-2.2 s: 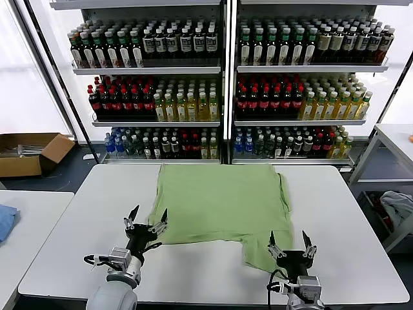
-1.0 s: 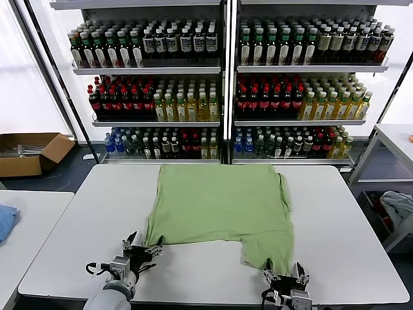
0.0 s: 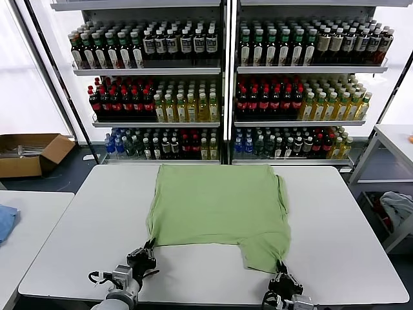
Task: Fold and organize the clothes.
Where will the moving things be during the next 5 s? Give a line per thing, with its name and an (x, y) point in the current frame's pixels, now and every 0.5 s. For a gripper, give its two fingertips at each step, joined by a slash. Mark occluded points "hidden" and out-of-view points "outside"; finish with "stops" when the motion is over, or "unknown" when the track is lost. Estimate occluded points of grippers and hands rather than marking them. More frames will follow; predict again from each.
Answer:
green polo shirt: (222, 208) (223, 207) (221, 194) (221, 191) (220, 187) (219, 186) (219, 186) (219, 186) (220, 186) (221, 188) (223, 196)
robot's left gripper: (151, 242)/(153, 242) (155, 222)/(157, 222) (161, 200)/(163, 200) (166, 186)/(167, 187) (165, 181)/(166, 181) (157, 181)/(169, 182) (149, 190)/(171, 192) (145, 194)/(167, 196) (147, 199)/(165, 201) (157, 205)/(162, 205) (158, 209)/(159, 209)
robot's right gripper: (281, 263)/(279, 262) (287, 231)/(285, 231) (291, 195)/(288, 195) (284, 175)/(282, 175) (279, 173)/(273, 174) (284, 174)/(265, 172) (298, 192)/(274, 189) (301, 203)/(277, 200) (293, 210)/(277, 208) (285, 214)/(283, 213) (288, 214)/(287, 214)

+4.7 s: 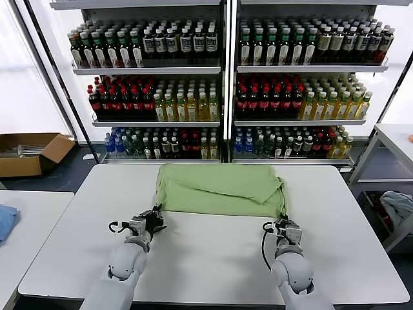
green polo shirt: (221, 189) (225, 201) (230, 217) (233, 227) stops
robot's left gripper: (158, 206)/(160, 207) (158, 211)/(160, 212) (156, 233)/(157, 233) (157, 246)/(162, 247) (145, 225)/(168, 229) (155, 195)/(180, 200) (157, 184)/(179, 188) (160, 185)/(181, 189) (160, 189)/(180, 192) (162, 196)/(178, 199) (169, 198)/(174, 198)
robot's right gripper: (286, 214)/(284, 214) (292, 222)/(290, 222) (306, 251)/(303, 251) (324, 258)/(309, 255) (345, 231)/(312, 225) (310, 187)/(284, 192) (296, 172)/(274, 175) (285, 170)/(264, 171) (279, 177)/(259, 178) (276, 182)/(261, 183) (272, 186)/(269, 186)

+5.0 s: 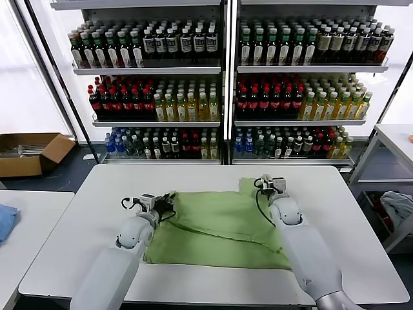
green polo shirt: (230, 228) (228, 227) (226, 227) (224, 231) (224, 238) (226, 242) (228, 243) (228, 243) (228, 243) (227, 243) (219, 241)
robot's left gripper: (169, 198)/(174, 198) (171, 189)/(172, 189) (171, 184)/(172, 184) (168, 198)/(169, 199) (168, 214)/(169, 215) (169, 221)/(170, 221) (164, 221)/(174, 224) (152, 217)/(175, 223) (147, 224)/(171, 225) (151, 230)/(169, 231) (156, 228)/(161, 228)
robot's right gripper: (272, 186)/(269, 186) (272, 179)/(270, 179) (271, 172)/(269, 172) (277, 196)/(275, 196) (289, 222)/(287, 222) (291, 233)/(289, 233) (300, 238)/(292, 238) (315, 227)/(289, 226) (311, 217)/(282, 215) (309, 214)/(280, 212) (308, 211)/(279, 209)

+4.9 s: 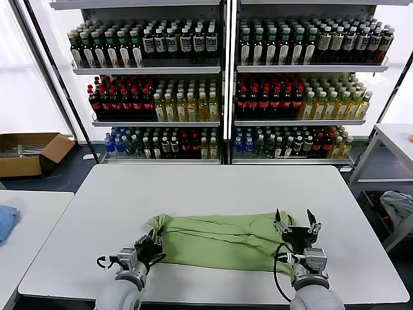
green polo shirt: (225, 242) (196, 235) (124, 219) (140, 222) (154, 225) (161, 227) (169, 228) (172, 228) stops
robot's left gripper: (156, 229)/(163, 229) (137, 217)/(139, 217) (66, 190)/(67, 190) (106, 191)/(108, 191) (158, 205)/(159, 206) (175, 213)/(177, 214) (193, 222)/(204, 225) (207, 219)/(230, 226) (159, 191)/(182, 194) (134, 201)/(157, 202) (133, 209)/(154, 210)
robot's right gripper: (309, 211)/(280, 210) (304, 208)/(275, 207) (301, 209)/(272, 207) (306, 211)/(277, 210) (309, 221)/(280, 218) (307, 226)/(278, 223) (304, 226)/(275, 223) (302, 225)/(273, 222) (297, 219)/(269, 218) (294, 218)/(265, 217) (292, 220)/(264, 219)

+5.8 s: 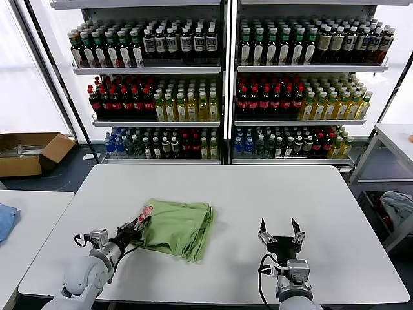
green polo shirt: (173, 228) (132, 221) (91, 214) (86, 206) (139, 212) (170, 217) (180, 217) (184, 216) (184, 216) (196, 215) (216, 213)
robot's left gripper: (141, 217)/(150, 218) (143, 217)/(144, 217) (78, 202)/(79, 201) (52, 186)/(54, 186) (161, 208)/(163, 208) (207, 207)/(212, 208) (216, 195)/(234, 200) (166, 185)/(190, 190) (145, 188)/(170, 191) (142, 190)/(168, 192) (147, 192)/(172, 194)
robot's right gripper: (294, 220)/(265, 219) (292, 215)/(264, 214) (290, 210)/(263, 210) (299, 213)/(270, 212) (307, 225)/(278, 222) (302, 229)/(273, 226) (282, 226)/(256, 223) (244, 212)/(222, 209) (224, 216)/(212, 215) (223, 212)/(222, 212) (255, 210)/(254, 210)

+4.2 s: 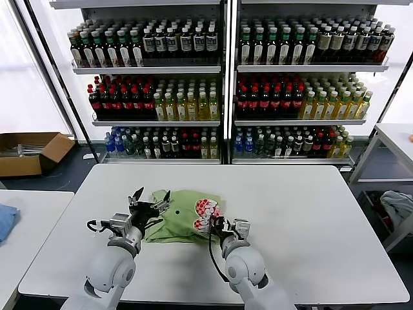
green polo shirt: (185, 216) (204, 214) (224, 212) stops
robot's left gripper: (144, 189)/(169, 192) (143, 190)/(168, 193) (147, 193)/(172, 196) (146, 196)/(172, 199) (149, 203)/(174, 206) (151, 206)/(176, 209) (151, 207)/(176, 210) (150, 208)/(175, 211) stops
robot's right gripper: (220, 217)/(214, 216) (235, 209)/(234, 209) (263, 206)/(257, 206) (255, 209)/(235, 213) (257, 219)/(233, 221) (261, 226)/(237, 224) (262, 231)/(238, 229) (257, 220)/(232, 220) (240, 224)/(216, 225) (238, 229)/(214, 230) (254, 213)/(228, 214)

